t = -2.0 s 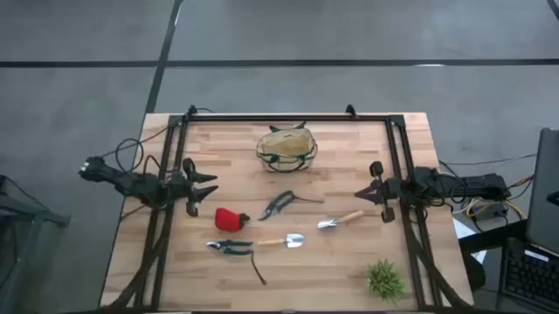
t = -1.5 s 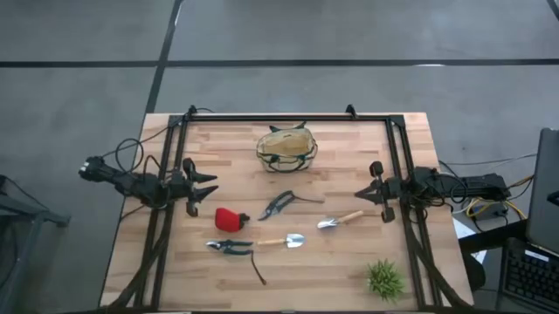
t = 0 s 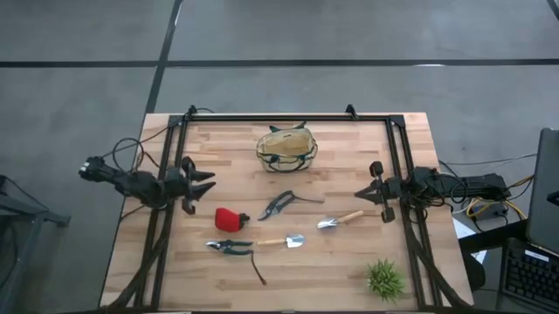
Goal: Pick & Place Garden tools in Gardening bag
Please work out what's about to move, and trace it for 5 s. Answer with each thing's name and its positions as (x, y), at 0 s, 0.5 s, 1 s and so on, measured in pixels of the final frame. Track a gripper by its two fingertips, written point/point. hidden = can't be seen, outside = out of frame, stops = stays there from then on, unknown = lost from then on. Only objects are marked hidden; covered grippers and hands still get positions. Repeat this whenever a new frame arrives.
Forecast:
red spray bottle: (231, 220) (231, 220) (231, 220) (231, 220) (231, 220) (231, 220) (231, 220) (231, 220) (236, 213) (244, 201) (259, 164)
robot's left gripper: (216, 175)/(216, 183) (208, 163)/(207, 169) (206, 162)/(205, 169) (225, 180)/(226, 188) (236, 194)/(238, 202) (238, 213)/(239, 222) (230, 218)/(232, 226) (231, 222)/(233, 230) (234, 226)/(234, 226) (247, 202)/(247, 203) (262, 163)/(263, 164)

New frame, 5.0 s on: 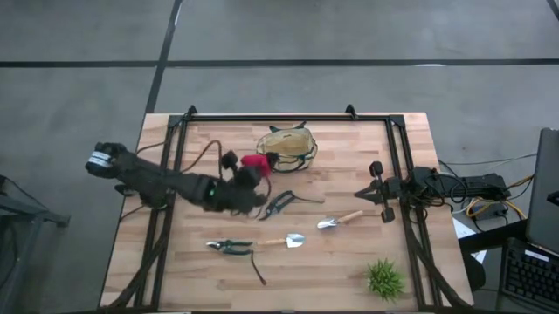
red spray bottle: (259, 164) (272, 136) (278, 136) (284, 144) (288, 153) stops
robot's left gripper: (262, 163)/(263, 164) (274, 135)/(275, 136) (279, 137)/(280, 138) (282, 136)/(284, 140) (276, 126)/(285, 140) (281, 138)/(290, 154) (293, 163)/(299, 180) (314, 182)/(316, 200) (322, 191)/(323, 208) (320, 192)/(321, 207) (319, 197)/(320, 205)

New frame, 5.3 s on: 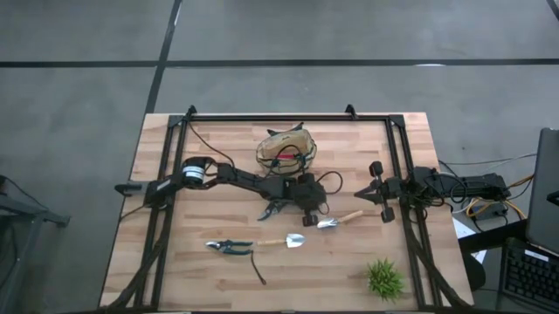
gray pruning shears: (278, 205) (277, 204) (277, 203) (272, 203) (262, 196) (250, 175) (237, 158) hidden hidden hidden (258, 141)
robot's left gripper: (320, 200)/(320, 201) (319, 200)/(319, 200) (310, 196)/(310, 196) (301, 191)/(301, 191) (283, 177)/(283, 177) (261, 151)/(261, 151) (245, 129)/(245, 129) (246, 122)/(246, 122) (239, 118)/(240, 118) (263, 117)/(263, 117) (267, 111)/(267, 111)

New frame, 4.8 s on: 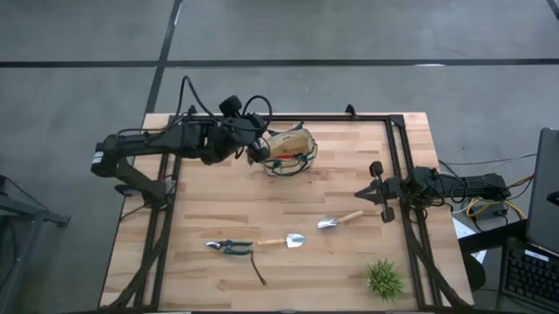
gray pruning shears: (254, 147) (256, 144) (254, 147) hidden (261, 147) (260, 140) (265, 139) (271, 145) (270, 144) (266, 146) (266, 142)
robot's left gripper: (264, 116)/(264, 116) (270, 112)/(270, 113) (266, 112)/(266, 112) (234, 116)/(234, 116) (267, 115)/(267, 116) (264, 110)/(264, 110) (272, 108)/(272, 108) (276, 118)/(276, 118) (275, 115)/(275, 115) stops

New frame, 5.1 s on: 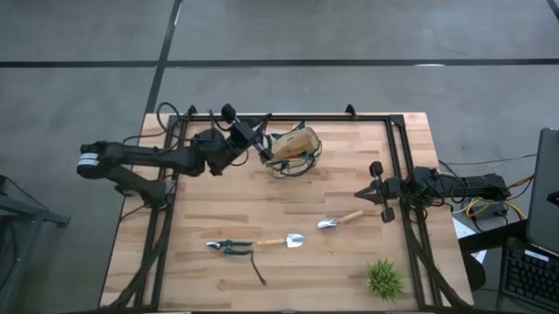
gray pruning shears: (266, 141) (267, 138) (272, 137) (277, 139) (277, 139) (275, 140) (272, 145) (267, 147) (273, 143) (284, 140) (289, 141)
robot's left gripper: (270, 113)/(270, 113) (270, 107)/(270, 107) (278, 108)/(278, 108) (282, 110)/(283, 110) (283, 111)/(284, 111) (281, 112)/(281, 112) (273, 120)/(273, 120) (266, 119)/(266, 119) (279, 115)/(279, 115) (291, 112)/(291, 112) (298, 114)/(298, 114)

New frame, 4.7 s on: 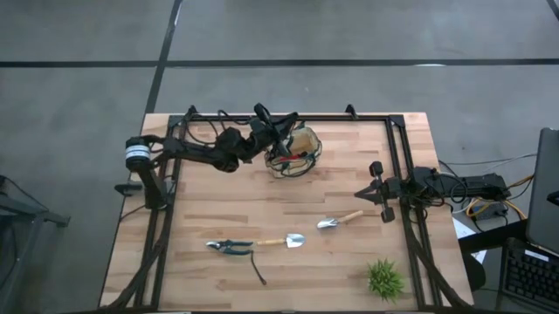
gray pruning shears: (287, 141) (290, 141) (292, 141) (287, 146) (283, 151) (280, 154) hidden hidden hidden hidden hidden
robot's left gripper: (296, 113)/(296, 113) (298, 113)/(298, 113) (302, 114)/(302, 115) (303, 124)/(303, 124) (291, 128)/(291, 128) (275, 140)/(275, 140) (259, 138)/(259, 139) (268, 148)/(268, 149) (267, 147)/(267, 147) (275, 150)/(275, 151) (283, 142)/(283, 142)

